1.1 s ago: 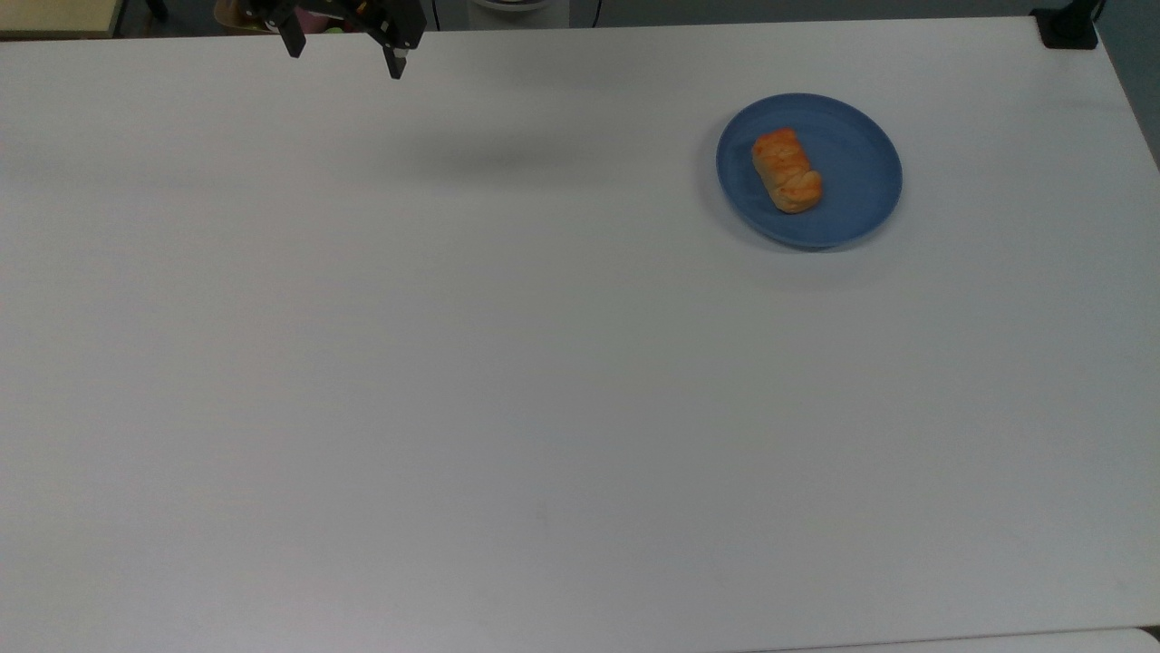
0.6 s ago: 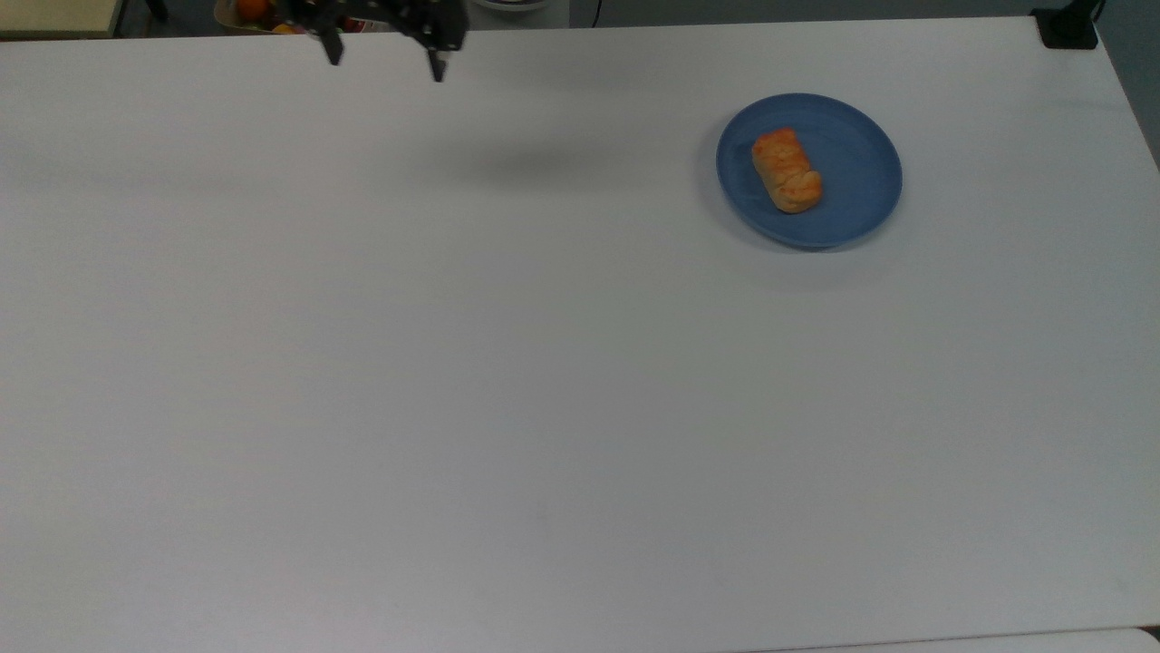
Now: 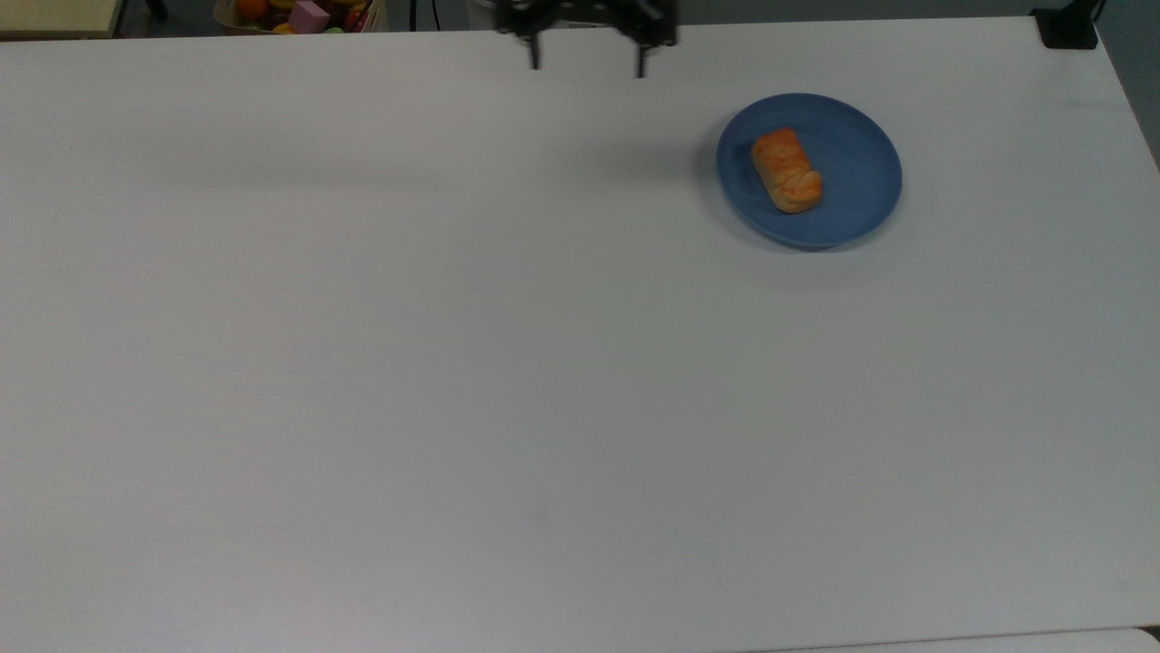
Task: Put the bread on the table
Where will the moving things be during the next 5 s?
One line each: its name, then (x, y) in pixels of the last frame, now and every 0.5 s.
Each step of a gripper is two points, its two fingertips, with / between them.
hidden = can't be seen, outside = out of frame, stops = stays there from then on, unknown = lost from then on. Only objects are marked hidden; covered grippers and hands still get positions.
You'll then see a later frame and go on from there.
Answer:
golden bread pastry: (787, 170) (787, 170) (787, 170) (787, 171) (788, 172) (775, 140) (659, 118) (422, 147) (189, 224) (99, 288) (111, 325)
gripper: (542, 61)/(637, 69) (669, 72)/(757, 75) (750, 129)/(827, 130) (754, 156)/(819, 153) (772, 162)/(792, 161) (764, 129)/(779, 129) (647, 103)/(658, 103) (410, 129)/(423, 130) (188, 214)/(200, 216) (103, 275)/(114, 278) (90, 310)/(124, 316)

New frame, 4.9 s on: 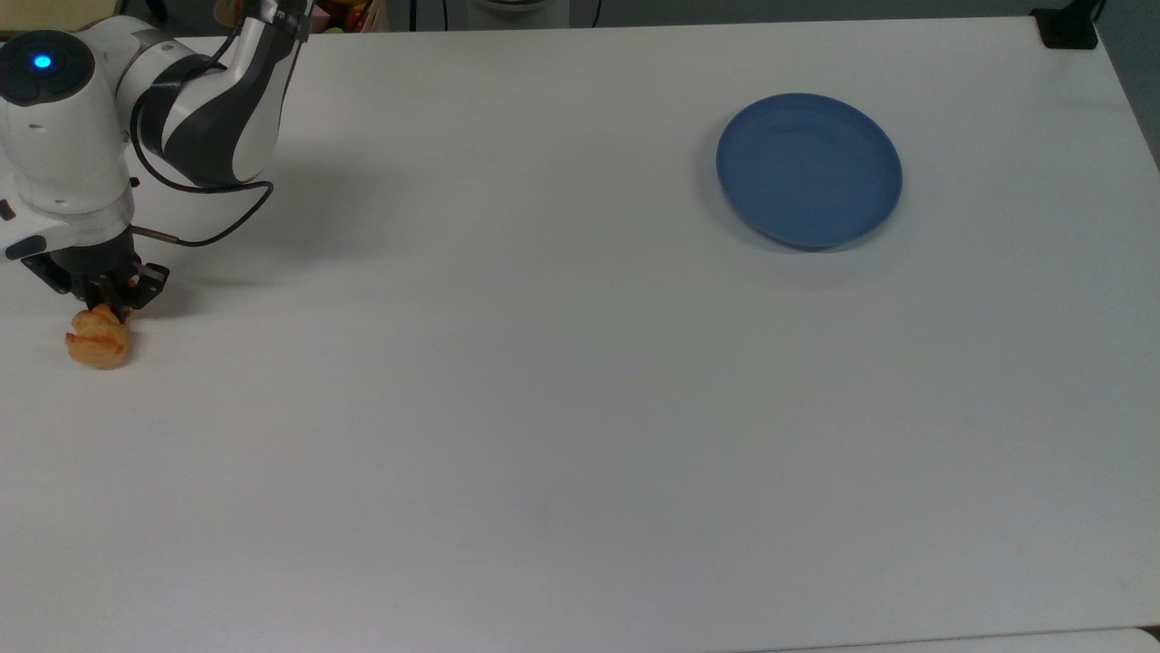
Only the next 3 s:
golden bread pastry: (105, 326) (129, 319) (105, 321) stops
gripper: (100, 312)/(118, 316) (73, 304)/(155, 317) (56, 301)/(142, 315) (28, 288)/(117, 305) (54, 268)/(141, 295) (286, 129)/(376, 146) (401, 61)/(493, 69)

